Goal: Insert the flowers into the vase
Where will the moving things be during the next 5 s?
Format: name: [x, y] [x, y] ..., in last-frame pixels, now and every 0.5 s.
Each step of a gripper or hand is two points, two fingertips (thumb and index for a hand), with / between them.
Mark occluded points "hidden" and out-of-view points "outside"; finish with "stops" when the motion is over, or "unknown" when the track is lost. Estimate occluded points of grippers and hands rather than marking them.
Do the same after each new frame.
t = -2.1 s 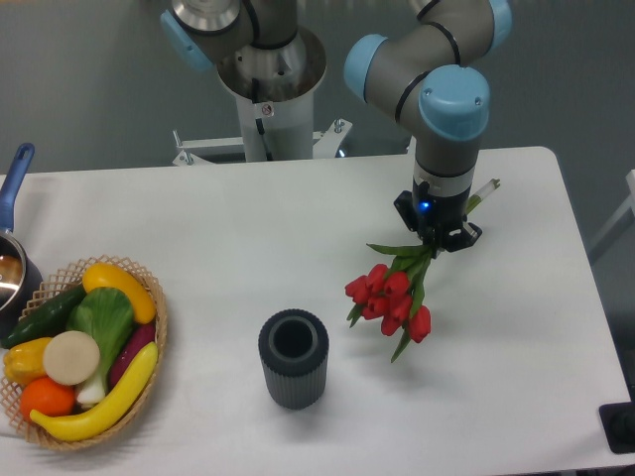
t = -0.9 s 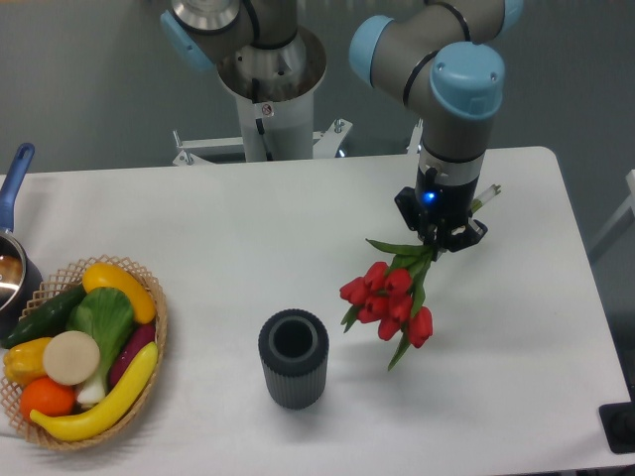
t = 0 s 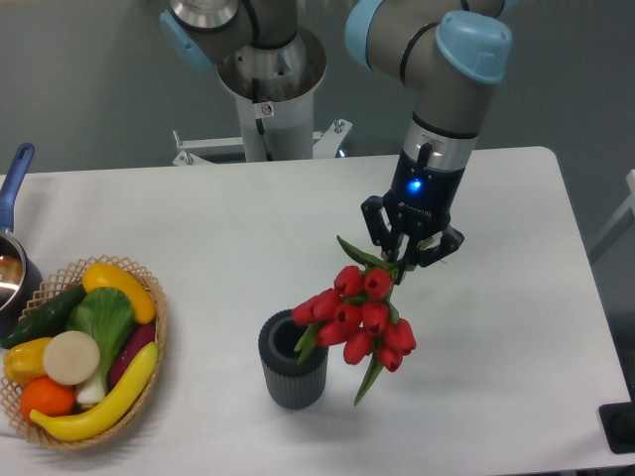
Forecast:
red tulip bouquet: [365, 309] [328, 321] [295, 311] [283, 295] [275, 310] [268, 324] [264, 333] [261, 337] [253, 342] [250, 343] [249, 347]
gripper: [394, 279]/[388, 275] [358, 299]/[350, 295] [307, 304]/[300, 298] [298, 294]/[290, 288] [288, 316]/[280, 309] [285, 328]/[276, 321] [282, 336]/[273, 328] [281, 339]/[271, 331] [273, 344]/[264, 335] [269, 345]/[260, 336] [268, 349]/[259, 340]

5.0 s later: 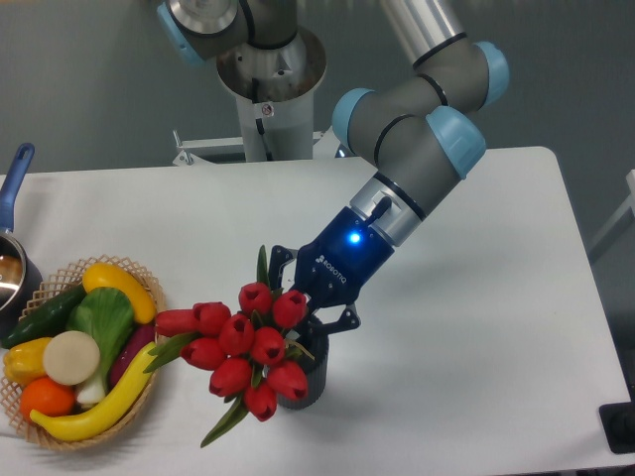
red tulip bouquet: [249, 347] [244, 346] [241, 346] [244, 346] [254, 342] [266, 341] [274, 346] [283, 350] stops
gripper: [268, 349]/[259, 340] [264, 346]/[254, 336] [263, 349]/[253, 338] [266, 350]/[256, 339] [279, 348]/[266, 334] [294, 348]/[275, 329] [304, 349]/[278, 324] [325, 347]/[286, 311] [362, 338]/[311, 296] [400, 319]/[346, 282] [437, 301]/[380, 269]

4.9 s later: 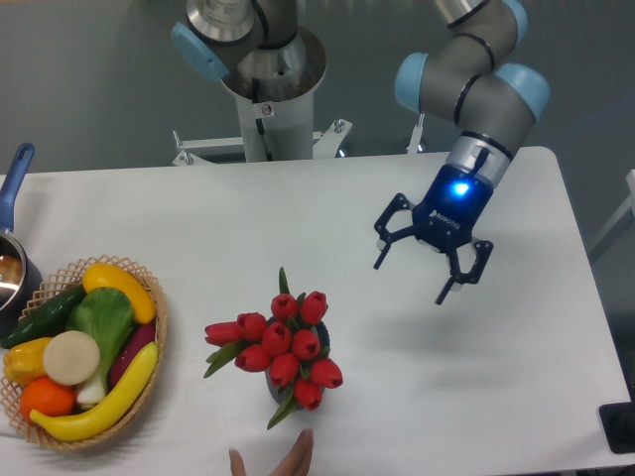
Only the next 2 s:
red tulip bouquet: [283, 350] [269, 331] [207, 244] [204, 238] [201, 235]
dark gray ribbed vase: [294, 359] [279, 344] [215, 277] stops
human hand: [233, 450]/[308, 431] [239, 377]/[313, 367] [195, 299]/[253, 277] outside outside
gripper: [434, 303]/[377, 270] [465, 288]/[406, 264] [486, 272]/[430, 253] [503, 251]/[448, 232] [500, 240]/[447, 217]

